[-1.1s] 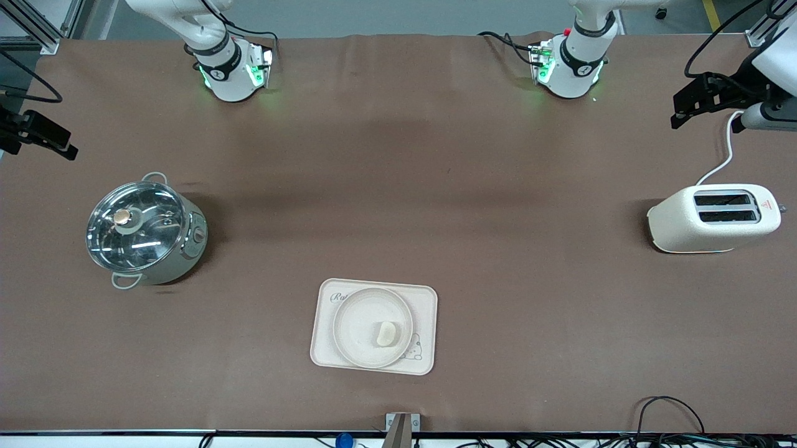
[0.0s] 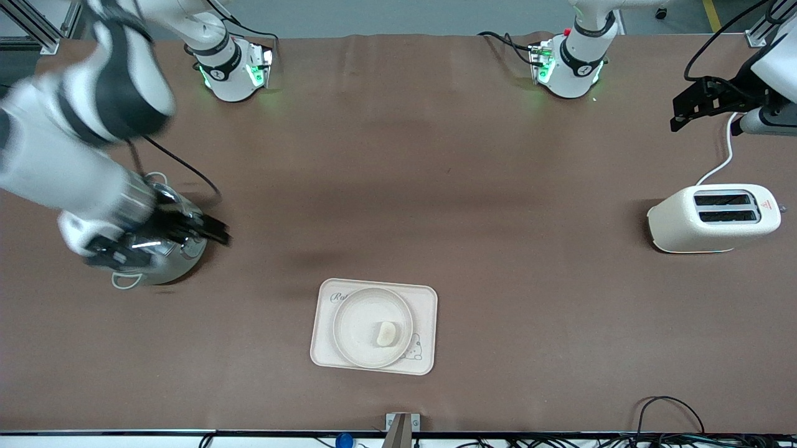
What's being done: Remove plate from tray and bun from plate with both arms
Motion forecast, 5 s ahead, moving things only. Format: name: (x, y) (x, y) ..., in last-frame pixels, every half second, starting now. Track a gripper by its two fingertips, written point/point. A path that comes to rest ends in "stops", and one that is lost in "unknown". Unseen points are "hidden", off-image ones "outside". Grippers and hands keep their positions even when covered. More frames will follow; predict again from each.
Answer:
round cream plate: (372, 327) (372, 327) (372, 327) (374, 324) (384, 304) (385, 242) (379, 230) stops
small pale bun: (386, 333) (386, 333) (386, 333) (388, 330) (400, 311) (400, 248) (393, 235) (392, 236) hidden hidden hidden
robot's left gripper: (673, 128)/(730, 131) (672, 131)/(728, 134) (671, 134)/(726, 137) (674, 136)/(729, 139) (673, 139)/(727, 142) (658, 146)/(712, 149) (572, 180)/(617, 174) (475, 227)/(508, 214) (396, 244)/(426, 230) (378, 244)/(403, 234) (383, 247)/(395, 242)
robot's right gripper: (186, 240)/(225, 241) (298, 304)/(329, 309) (323, 317)/(352, 323) (334, 325)/(340, 326) (347, 306)/(348, 306) (348, 243)/(350, 243) (344, 230)/(345, 229) (333, 238)/(350, 237) (317, 239)/(346, 238) (214, 228)/(247, 227) (110, 173)/(149, 173)

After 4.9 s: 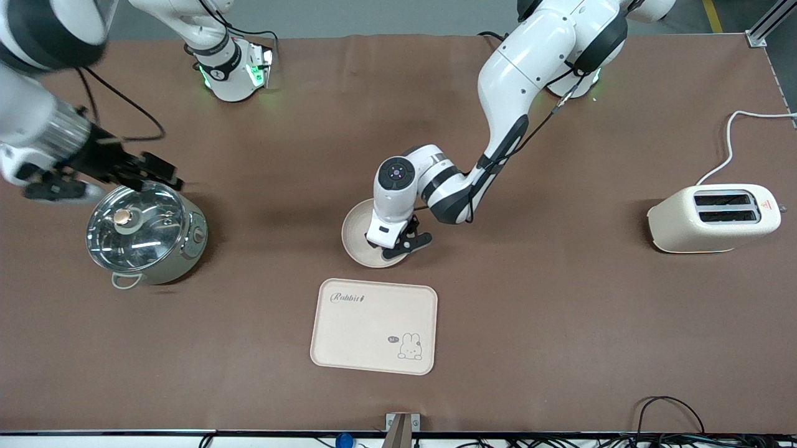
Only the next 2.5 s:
robot's left gripper: (381, 247)/(398, 240) (389, 246)/(400, 241) (524, 274)/(533, 264) (554, 287)/(566, 274) (555, 301)/(577, 275) (598, 281)/(636, 260)
robot's right gripper: (143, 188)/(179, 187) (61, 148)/(106, 150) (34, 145)/(83, 150) (2, 141)/(55, 151) (18, 145)/(71, 153) (20, 146)/(73, 154)

